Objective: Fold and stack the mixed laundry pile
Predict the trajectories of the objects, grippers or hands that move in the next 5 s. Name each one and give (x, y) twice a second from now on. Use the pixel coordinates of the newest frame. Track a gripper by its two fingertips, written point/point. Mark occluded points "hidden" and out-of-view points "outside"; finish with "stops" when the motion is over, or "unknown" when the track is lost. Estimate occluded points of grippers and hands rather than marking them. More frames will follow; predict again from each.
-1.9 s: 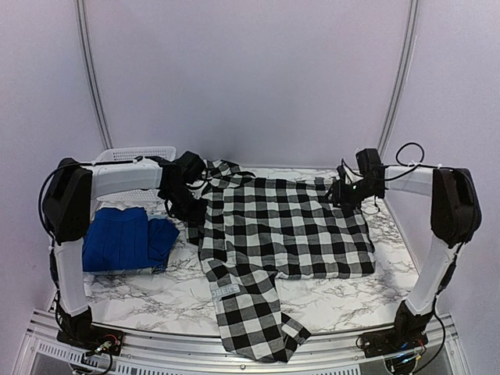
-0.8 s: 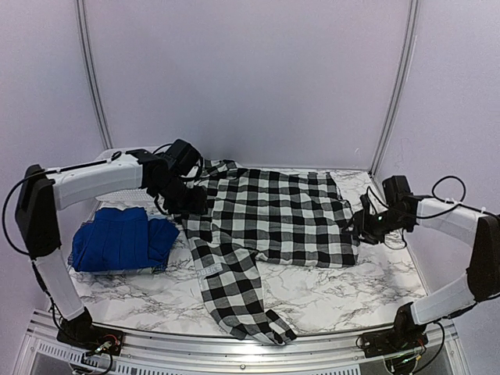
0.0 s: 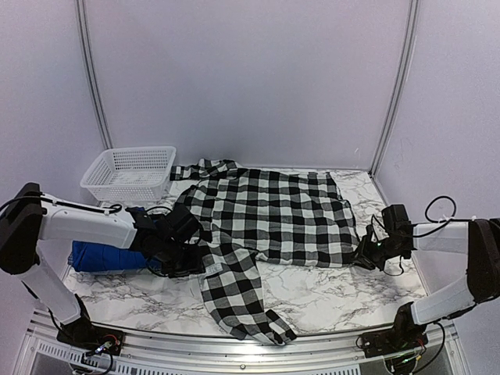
black and white checkered shirt: (259, 231) (259, 231) (261, 233) (262, 234) (263, 233) (260, 222) (259, 217) stops
robot's left gripper: (189, 274)/(205, 271) (203, 276)/(208, 274) (202, 271)/(202, 271) (203, 278)/(203, 278) (207, 253)/(207, 253) (209, 218)/(209, 218) (211, 206)/(211, 206) (209, 210)/(209, 210) (208, 213)/(215, 211) (195, 220)/(203, 218) (195, 237)/(198, 236)
robot's right gripper: (349, 259)/(352, 262) (352, 259)/(352, 259) (357, 255)/(357, 255) (362, 258)/(362, 258) (365, 253)/(365, 253) (361, 238)/(361, 238) (353, 220)/(353, 220) (346, 221)/(346, 221) (342, 223)/(347, 226) (338, 209)/(346, 214) (330, 234)/(337, 239)

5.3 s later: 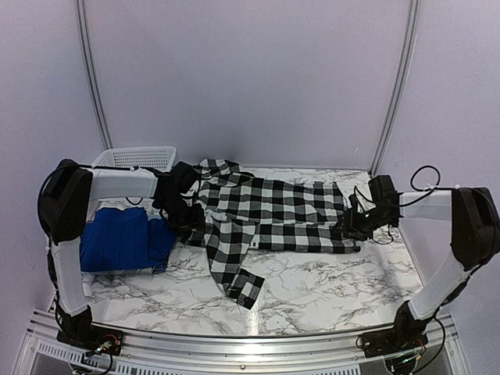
robot's left gripper: (191, 233)/(205, 230) (176, 218)/(201, 210) (165, 222)/(191, 212) (160, 215)/(188, 205) (156, 204)/(184, 198) (179, 198)/(202, 206) (215, 197)/(230, 203) (225, 173)/(225, 173) (229, 163)/(229, 163) (235, 188)/(235, 188) (244, 206)/(244, 206)
robot's right gripper: (333, 230)/(342, 235) (269, 261)/(280, 254) (231, 308)/(240, 295) (231, 300)/(231, 300) (229, 223)/(229, 223) (238, 176)/(238, 176) (242, 166)/(242, 166) (247, 165)/(247, 167) (259, 152)/(270, 148) (255, 216)/(262, 190) (252, 214)/(256, 185)

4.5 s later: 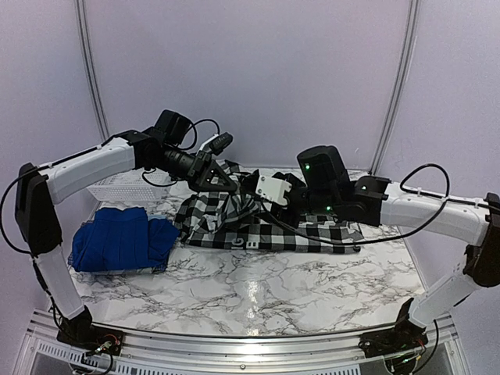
robot's left gripper: (236, 189)/(236, 189) (245, 207)/(245, 207) (249, 216)/(249, 216) (246, 218)/(247, 216) (233, 205)/(236, 201) (176, 174)/(195, 167) (170, 178)/(191, 171) (168, 185)/(188, 177) (170, 187)/(189, 178) (168, 187)/(188, 179) (163, 189)/(184, 180)
robot's right gripper: (255, 216)/(262, 189) (251, 215)/(255, 186) (248, 218)/(249, 198) (249, 213)/(251, 202) (252, 204)/(252, 204) (268, 152)/(268, 152) (250, 137)/(250, 137) (253, 188)/(253, 188) (263, 217)/(266, 208) (268, 220)/(280, 208) (282, 248)/(294, 254)

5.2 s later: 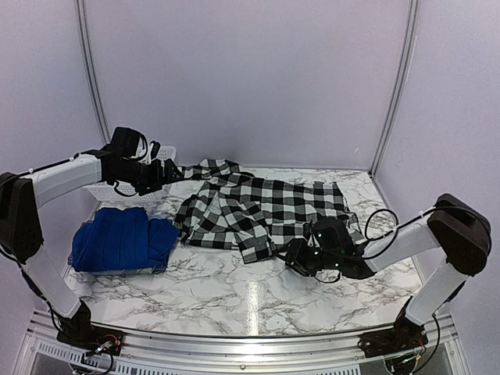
black and white checkered shirt: (259, 214) (259, 214) (259, 214) (259, 214) (260, 214) (260, 214) (260, 214) (261, 214) (262, 222) (265, 246) (266, 248)
robot's left gripper: (161, 187)/(183, 178) (161, 187)/(183, 177) (161, 186)/(183, 177) (161, 185)/(183, 176) (161, 186)/(183, 179) (161, 190)/(184, 186) (172, 193)/(196, 196) (204, 205)/(216, 208) (210, 226)/(217, 228) (202, 262)/(210, 267) (189, 206)/(209, 207)
robot's right gripper: (275, 253)/(285, 262) (263, 246)/(270, 256) (263, 241)/(263, 241) (285, 232)/(285, 232) (312, 232)/(312, 232) (328, 222)/(328, 222) (330, 227)/(337, 225) (316, 216)/(331, 213) (321, 237)/(335, 236) (331, 262)/(345, 264) (332, 210)/(348, 212)

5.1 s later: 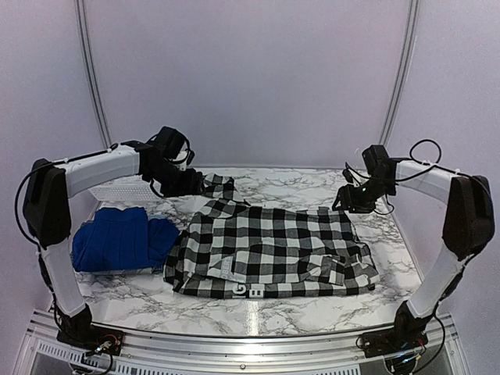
robot's left gripper: (186, 195)/(206, 194) (184, 179)/(201, 175) (182, 191)/(200, 185) (194, 178)/(194, 178) (268, 164)/(291, 172) (220, 156)/(245, 159) (205, 183)/(224, 184) (205, 198)/(220, 200) (211, 197)/(218, 198) (216, 193)/(216, 193) (216, 176)/(216, 176)
robot's right gripper: (333, 209)/(349, 211) (336, 200)/(349, 203) (334, 195)/(347, 198) (334, 196)/(346, 200) (346, 191)/(358, 198) (331, 181)/(341, 189) (341, 194)/(352, 197) (337, 207)/(347, 210) (333, 210)/(335, 210) (336, 208)/(336, 208) (339, 192)/(339, 192)

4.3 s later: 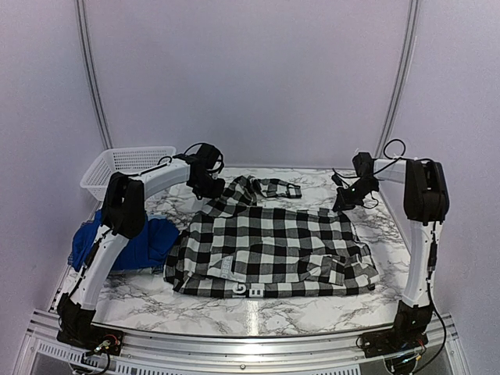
robot's left gripper: (216, 196)/(216, 196) (217, 182)/(217, 182) (214, 180)/(214, 180) (215, 195)/(215, 195) (211, 223)/(211, 223) (210, 223)/(210, 223) (213, 232)/(213, 232) (210, 226)/(210, 226) (204, 231)/(209, 233) (227, 205)/(237, 211) (245, 233)/(253, 241)
robot's right gripper: (334, 210)/(334, 210) (338, 194)/(338, 194) (342, 192)/(342, 192) (343, 202)/(343, 202) (346, 210)/(346, 210) (346, 215)/(346, 215) (348, 221)/(348, 221) (353, 216)/(353, 216) (353, 226)/(357, 228) (345, 193)/(353, 197) (349, 228)/(358, 234)

